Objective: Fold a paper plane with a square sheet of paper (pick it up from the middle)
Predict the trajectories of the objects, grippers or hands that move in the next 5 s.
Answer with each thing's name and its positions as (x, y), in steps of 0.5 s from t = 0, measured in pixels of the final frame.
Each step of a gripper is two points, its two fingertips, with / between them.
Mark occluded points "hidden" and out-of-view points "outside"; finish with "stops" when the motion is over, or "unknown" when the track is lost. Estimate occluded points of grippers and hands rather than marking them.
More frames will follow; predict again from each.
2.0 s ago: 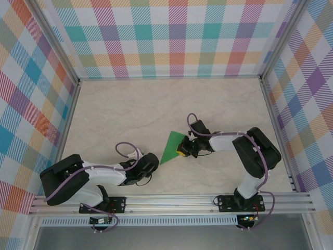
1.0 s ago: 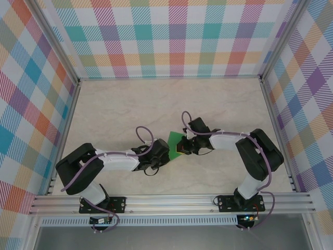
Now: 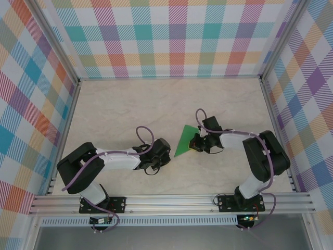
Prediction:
green folded paper: (188, 140) (188, 140) (183, 144) (177, 149) (173, 153) stops
robot's left gripper: (166, 159)/(166, 159) (164, 156)/(167, 155) (159, 155)/(162, 153) (160, 155)/(161, 155) (170, 158)/(170, 158) (166, 159)/(166, 159) (164, 159)/(164, 159) (163, 160)/(163, 160) (168, 154)/(170, 153) (170, 157)/(172, 156) (167, 159)/(167, 159)
robot's right gripper: (189, 147)/(189, 147) (183, 145)/(183, 145) (172, 155)/(172, 155) (170, 155)/(170, 155) (177, 158)/(177, 158) (179, 152)/(185, 153) (180, 154)/(186, 156) stops

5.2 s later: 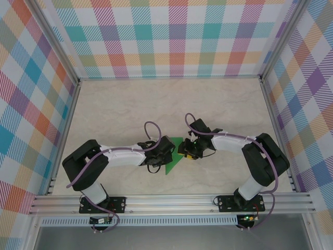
green folded paper: (173, 153) (173, 153) (173, 153) (172, 152) (173, 147) (175, 144) (176, 141) (177, 140) (176, 140) stops
robot's left gripper: (167, 159)/(167, 159) (167, 158)/(167, 158) (167, 158)/(167, 158) (163, 158)/(165, 158) (149, 147)/(166, 145) (150, 144)/(167, 149) (165, 143)/(174, 151) (167, 147)/(172, 151) (169, 147)/(171, 149) (170, 148)/(172, 151) (169, 150)/(169, 150)
robot's right gripper: (179, 153)/(185, 156) (178, 154)/(184, 156) (176, 153)/(180, 155) (176, 155)/(176, 155) (177, 147)/(177, 147) (178, 142)/(178, 142) (179, 141)/(179, 141) (179, 141)/(179, 141) (178, 141)/(179, 142) (179, 143)/(179, 143) (176, 137)/(183, 145)

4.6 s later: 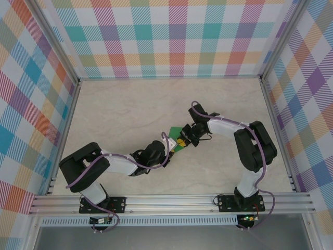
robot's left gripper: (170, 148)/(172, 150) (168, 150)/(168, 150) (165, 148)/(165, 148) (164, 149)/(164, 149) (164, 150)/(164, 150) (164, 151)/(164, 151) (159, 148)/(163, 147) (158, 149)/(163, 148) (164, 150)/(168, 148) stops
robot's right gripper: (178, 143)/(179, 143) (176, 136)/(183, 143) (175, 135)/(182, 141) (172, 141)/(177, 145) (169, 142)/(175, 146) stops

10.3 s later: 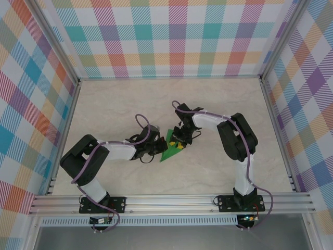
robot's right gripper: (173, 146)/(178, 148) (173, 145)/(178, 148) (173, 141)/(178, 143) (170, 140)/(171, 140) (171, 145)/(171, 146) (171, 146)/(171, 146) (172, 146)/(172, 146) (172, 145)/(172, 145) (172, 145)/(172, 145) (172, 145)/(172, 145) (170, 143)/(170, 143)

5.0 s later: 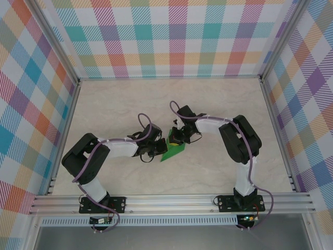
robot's right gripper: (170, 143)/(170, 144) (178, 137)/(178, 137) (179, 128)/(179, 128) (179, 135)/(179, 135) (184, 127)/(184, 127) (173, 144)/(174, 144) stops

